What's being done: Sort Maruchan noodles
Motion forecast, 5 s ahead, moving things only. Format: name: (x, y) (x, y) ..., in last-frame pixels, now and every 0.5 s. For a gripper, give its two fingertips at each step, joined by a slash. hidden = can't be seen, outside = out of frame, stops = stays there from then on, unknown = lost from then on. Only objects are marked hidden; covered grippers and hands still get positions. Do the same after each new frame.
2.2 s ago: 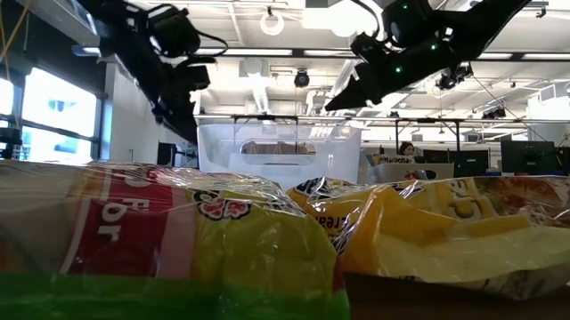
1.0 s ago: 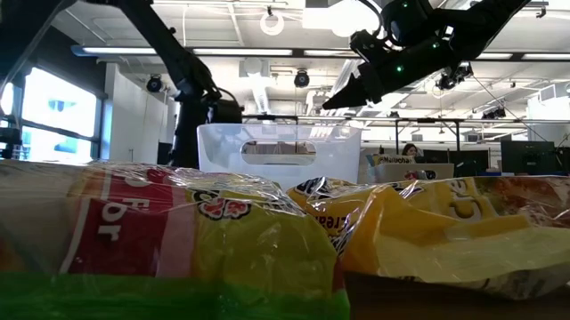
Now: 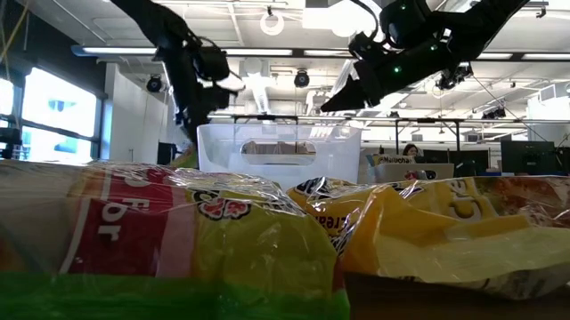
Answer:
green lime chili shrimp ramen packet: (188, 167) (215, 140) (242, 112) (253, 106) (262, 101) (260, 97) (257, 92) (269, 59) (267, 37) (265, 29) (264, 26)
robot's left gripper: (204, 151)/(204, 151) (227, 121)/(227, 121) (249, 92)/(249, 92) (259, 77)/(259, 77) (264, 66)/(264, 66) (266, 62)/(266, 62) (253, 45)/(254, 41) (223, 44)/(224, 41) (225, 42)/(224, 38) (231, 33)/(228, 19) (256, 38)/(253, 24)
robot's right gripper: (321, 109)/(321, 109) (280, 99)/(288, 109) (241, 88)/(257, 102) (246, 94)/(264, 105) (256, 97)/(275, 105) (259, 93)/(265, 96) (258, 94)/(263, 96) (275, 65)/(278, 67) (274, 41)/(273, 46) (273, 34)/(272, 39) (272, 31)/(271, 36)

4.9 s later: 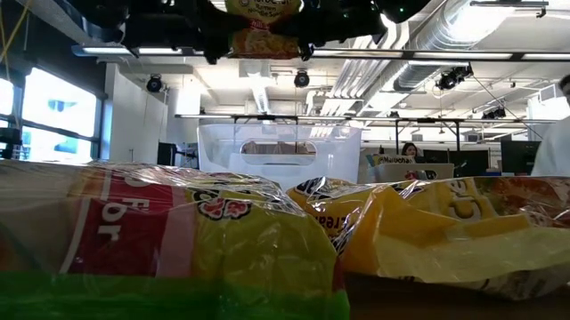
green lime chili shrimp ramen packet: (264, 26) (265, 28) (265, 45) (270, 68) (276, 75) (278, 73) (281, 62) (285, 53) (285, 84) (286, 116) (285, 138)
robot's left gripper: (252, 38)/(251, 25) (258, 37)/(257, 31) (256, 55)/(255, 51) (261, 78)/(261, 74) (266, 81)/(265, 77) (266, 80)/(266, 75) (259, 76)/(258, 67) (231, 77)/(230, 70) (225, 82)/(224, 77) (226, 78)/(225, 73) (226, 77)/(225, 72)
robot's right gripper: (272, 31)/(271, 36) (271, 31)/(270, 38) (289, 40)/(291, 49) (289, 20)/(291, 34) (275, 48)/(278, 63) (274, 66)/(277, 78) (278, 62)/(279, 66) (287, 40)/(286, 46) (281, 79)/(281, 85) (284, 128)/(285, 131) (286, 150)/(286, 152)

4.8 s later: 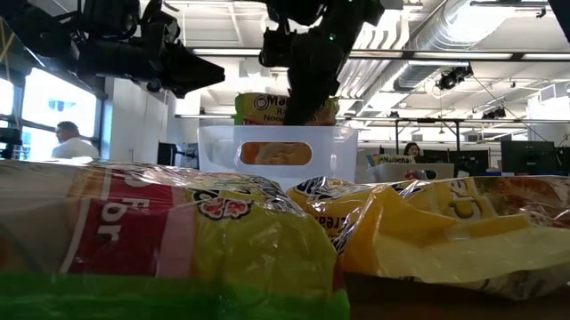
green lime chili shrimp ramen packet: (286, 134) (284, 143) (281, 153) (280, 160) (279, 162) (277, 168) (280, 168) stops
translucent white plastic bin: (278, 178) (278, 178) (279, 178) (279, 179) (275, 178) (260, 178) (263, 178) stops
robot's right gripper: (285, 137)/(285, 139) (285, 156)/(286, 157) (283, 155)/(284, 156) (286, 139)/(289, 142) (303, 151)/(307, 154) (308, 152)/(309, 153) (315, 126)/(318, 132) (314, 121)/(314, 122) (317, 128)/(317, 129) stops

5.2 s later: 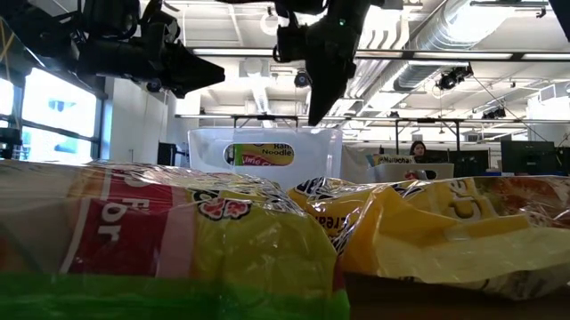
yellow creamy chicken ramen packet: (441, 231) (441, 231) (441, 231) (441, 231) (448, 220) (461, 212) (478, 210) (483, 213) (487, 217) (490, 218) (498, 215)
robot's right gripper: (312, 124)/(312, 124) (328, 106)/(328, 106) (378, 127)/(378, 128) (399, 146)/(394, 183) (408, 189)/(401, 220) (435, 213)/(435, 214) (546, 196)/(547, 197) (516, 116)/(531, 141) (479, 168)/(507, 206) (455, 168)/(472, 205) (451, 196)/(463, 235)

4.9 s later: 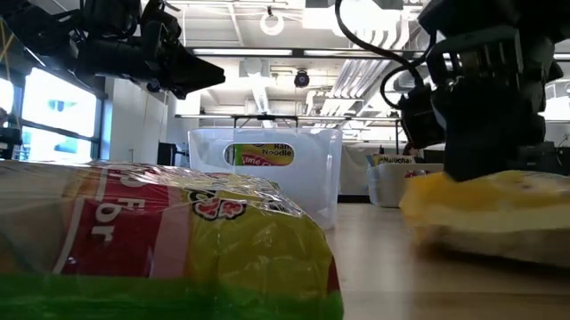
yellow creamy chicken ramen packet: (498, 216) (496, 215) (493, 220) (494, 219) (497, 217) (505, 217) (484, 198) (443, 165) (394, 128) (331, 85) (325, 70)
robot's left gripper: (226, 79)/(225, 73) (226, 79)/(225, 73) (226, 79)/(225, 73) (226, 78)/(225, 73) (226, 79)/(224, 74) (226, 79)/(224, 74) (226, 79)/(224, 74) (226, 81)/(224, 75) (241, 83)/(240, 77) (247, 88)/(248, 82) (262, 55)/(266, 43)
robot's right gripper: (453, 195)/(468, 232) (448, 199)/(454, 221) (446, 134)/(448, 139) (417, 127)/(421, 175) (432, 194)/(418, 226) (449, 225)/(443, 233) (447, 192)/(447, 192) (427, 124)/(427, 124) (385, 86)/(385, 86) (333, 47)/(333, 47) (324, 29)/(324, 30)

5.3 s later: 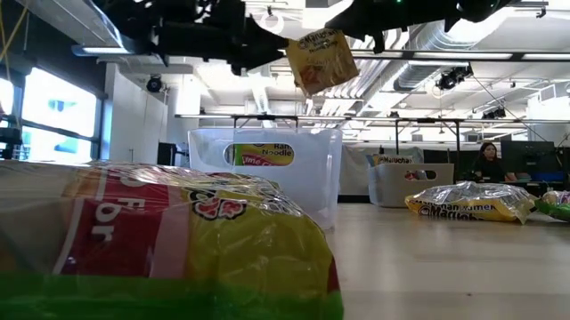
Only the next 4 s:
yellow creamy chicken ramen packet: (322, 61) (322, 60) (303, 73) (279, 84) (277, 76) (279, 70) (281, 74) (282, 83) (283, 90)
robot's left gripper: (284, 56)/(289, 45) (292, 57)/(295, 52) (278, 55)/(278, 54) (273, 57)/(273, 57) (275, 46)/(275, 46) (275, 41)/(275, 41) (274, 41)/(274, 41) (273, 47)/(273, 47) (270, 71)/(270, 71)
robot's right gripper: (325, 25)/(325, 25) (325, 21)/(325, 21) (328, 30)/(328, 30) (317, 76)/(319, 79) (309, 63)/(315, 76) (306, 53)/(312, 68) (298, 57)/(303, 67) (302, 63)/(302, 63) (312, 85)/(312, 85)

